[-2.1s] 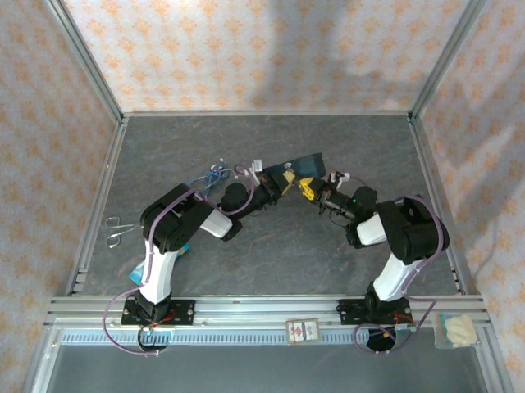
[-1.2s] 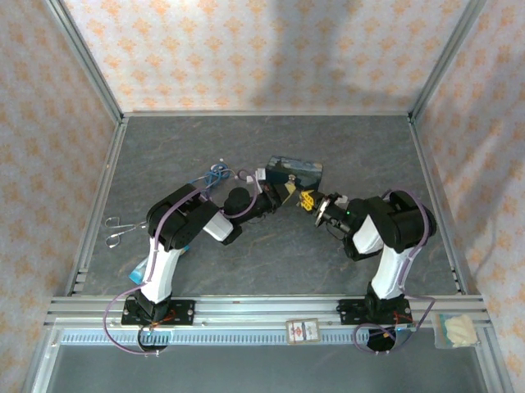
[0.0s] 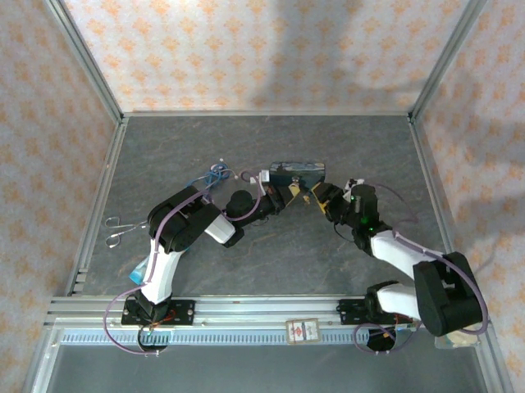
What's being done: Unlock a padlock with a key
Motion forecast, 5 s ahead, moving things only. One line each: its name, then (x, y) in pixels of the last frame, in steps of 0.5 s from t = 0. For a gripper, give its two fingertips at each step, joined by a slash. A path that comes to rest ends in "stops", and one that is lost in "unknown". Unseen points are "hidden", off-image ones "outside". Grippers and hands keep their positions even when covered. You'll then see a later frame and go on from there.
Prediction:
blue painted tin box: (297, 175) (296, 176) (294, 177) (293, 179) (293, 179) (294, 177) (296, 175) (296, 174) (291, 181) (287, 186) (284, 184)
small black padlock: (298, 188) (293, 190) (288, 192) (284, 195) (284, 195) (284, 195) (285, 194) (286, 194) (285, 202) (284, 209) (282, 207)
silver keys on ring: (307, 198) hidden hidden hidden hidden hidden hidden (296, 215) (294, 220) stops
robot's left gripper: (301, 193)/(301, 193) (296, 201)/(296, 201) (285, 207)/(293, 202) (265, 192)/(272, 185) (257, 195)/(262, 187) (256, 192)/(261, 185) (253, 193)/(258, 186) (252, 194)/(257, 186) (251, 185)/(260, 179) (259, 182)/(269, 178) (264, 182)/(268, 181)
robot's right gripper: (309, 190)/(316, 198) (312, 197)/(322, 203) (314, 194)/(325, 198) (278, 205)/(291, 201) (278, 212)/(292, 205) (283, 213)/(292, 207) (284, 207)/(288, 204) (284, 205)/(285, 204) (284, 217)/(285, 216) (284, 219)/(285, 217) (280, 215)/(281, 214)

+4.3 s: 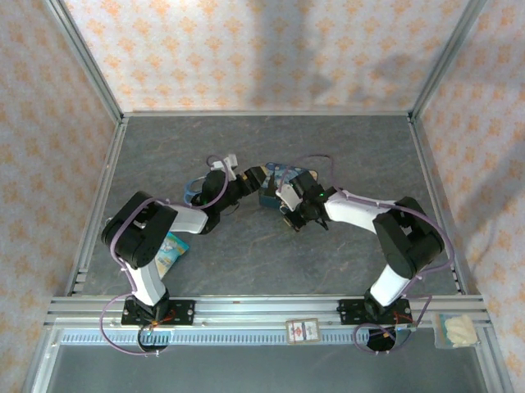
blue painted tin box: (288, 188) (285, 185) (283, 182) (281, 181) (279, 180) (276, 179) stops
small black padlock: (285, 210) (283, 207) (282, 205) (280, 204) (277, 202) (274, 201) stops
silver keys on ring: (292, 226) (293, 223) (293, 221) (293, 219) (289, 218) (285, 218) stops
robot's left gripper: (259, 175)/(269, 171) (264, 184)/(270, 182) (262, 182)/(269, 180) (247, 177)/(260, 174) (261, 200)/(266, 197) (267, 206)/(270, 202) (273, 200)/(275, 198) stops
robot's right gripper: (285, 219)/(286, 218) (282, 217)/(282, 216) (280, 214)/(281, 213) (276, 211)/(276, 210) (272, 209)/(273, 208) (271, 209)/(272, 209) (271, 210)/(272, 209) (270, 210)/(271, 209) (272, 213)/(277, 207) (289, 176)/(299, 173) (288, 166)/(300, 166)

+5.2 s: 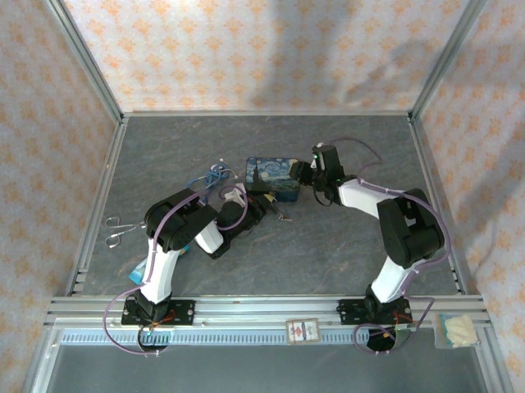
blue painted tin box: (272, 179) (271, 180) (269, 180) (268, 180) (267, 180) (265, 181) (264, 181) (271, 179) (279, 176) (284, 177) (284, 178)
small black padlock: (272, 201) (265, 201) (260, 201) (260, 201) (257, 200) (254, 200) (250, 199) (244, 195) (248, 200) (257, 206) (264, 222)
silver keys on ring: (282, 216) (277, 215) (273, 214) (273, 214) (271, 214) (267, 213) (264, 211) (254, 205) (259, 212) (263, 220) (266, 235)
robot's left gripper: (275, 199)/(275, 199) (268, 199)/(268, 199) (263, 197)/(263, 197) (262, 197)/(262, 197) (262, 197)/(262, 197) (256, 196)/(256, 196) (251, 195)/(251, 195) (244, 190)/(244, 190) (250, 193)/(250, 193) (265, 200)/(265, 200) (273, 218)/(273, 218)
robot's right gripper: (289, 171)/(299, 172) (292, 178)/(301, 180) (296, 179)/(305, 182) (282, 169)/(303, 174) (271, 180)/(293, 187) (273, 181)/(295, 188) (277, 179)/(299, 187) (283, 175)/(305, 183) (292, 171)/(316, 179) (311, 161)/(339, 165) (322, 169)/(351, 173)

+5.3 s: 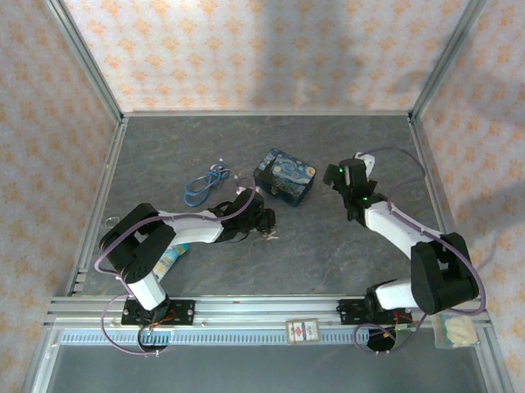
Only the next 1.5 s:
robot's left gripper: (266, 219)/(278, 218) (221, 176)/(245, 172) (155, 183)/(185, 175) (150, 189)/(179, 183)
robot's right gripper: (330, 172)/(359, 176) (356, 179)/(385, 184) (354, 174)/(383, 177) (352, 179)/(382, 181)

